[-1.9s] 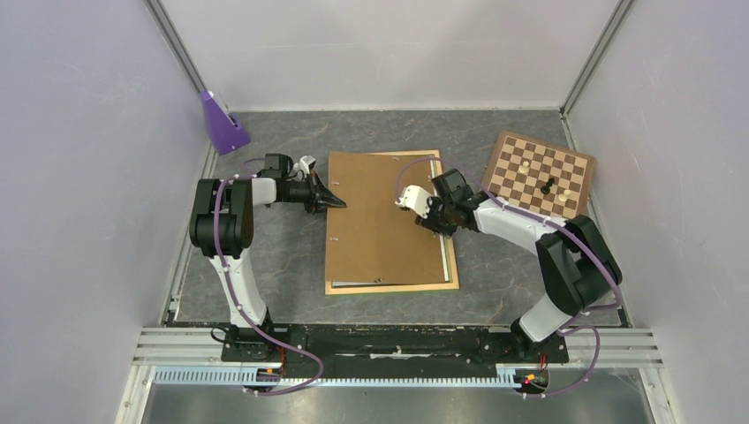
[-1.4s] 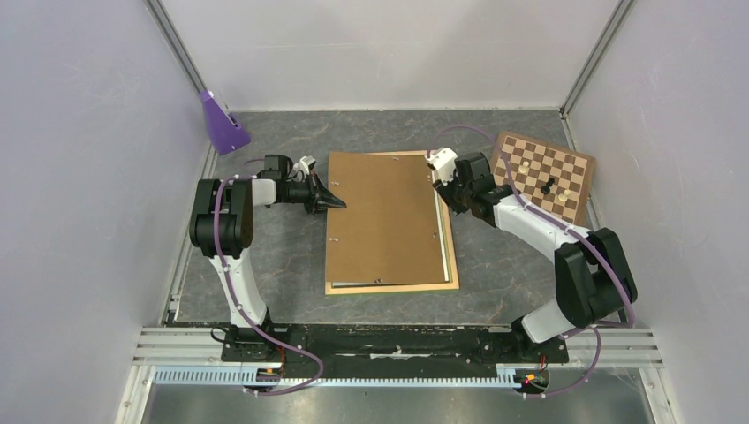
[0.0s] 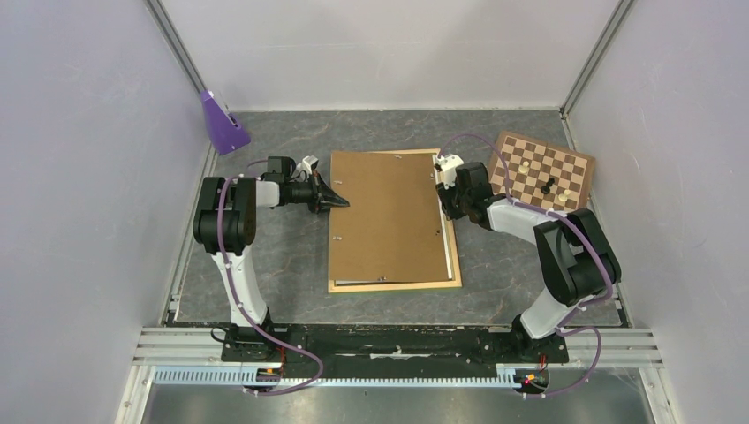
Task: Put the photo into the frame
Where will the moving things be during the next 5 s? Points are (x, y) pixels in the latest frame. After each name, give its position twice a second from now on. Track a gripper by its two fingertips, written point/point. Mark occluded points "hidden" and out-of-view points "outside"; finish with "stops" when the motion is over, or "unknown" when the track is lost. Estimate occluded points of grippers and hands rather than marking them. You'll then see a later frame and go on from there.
robot's left gripper: (348, 205)/(348, 205) (349, 205)/(349, 205) (352, 205)/(352, 205) (355, 204)/(355, 204) (356, 204)/(356, 204) (356, 206)/(356, 206) (355, 209)/(357, 206) (353, 210)/(362, 200) (344, 211)/(357, 202) (337, 212)/(351, 205) (326, 209)/(342, 203)

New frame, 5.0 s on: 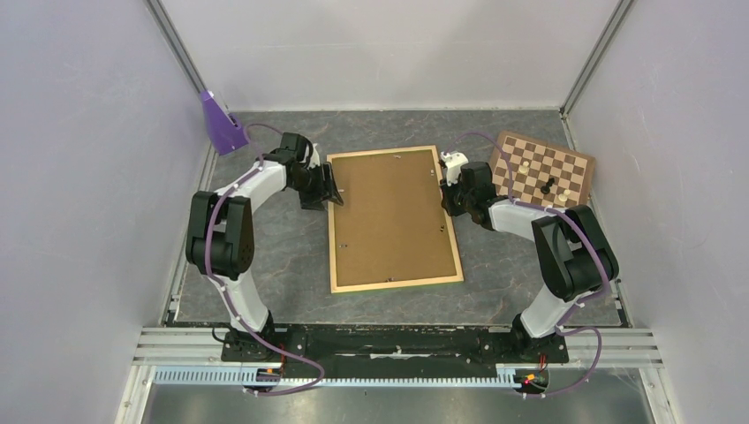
robot's left gripper: (325, 208)/(342, 203) (323, 201)/(340, 198) (332, 188)/(349, 187) (339, 193)/(355, 196) (338, 215)/(352, 225) (336, 211)/(351, 222) (319, 201)/(336, 209) (320, 209)/(336, 212) (327, 212)/(337, 213) stops
robot's right gripper: (442, 204)/(445, 203) (441, 208)/(447, 204) (440, 209)/(452, 201) (428, 211)/(438, 199) (432, 217)/(443, 205) (439, 215)/(450, 205) (443, 216)/(453, 206) (443, 215)/(453, 207) (443, 215)/(453, 207) (444, 214)/(453, 207) (441, 225)/(449, 215)

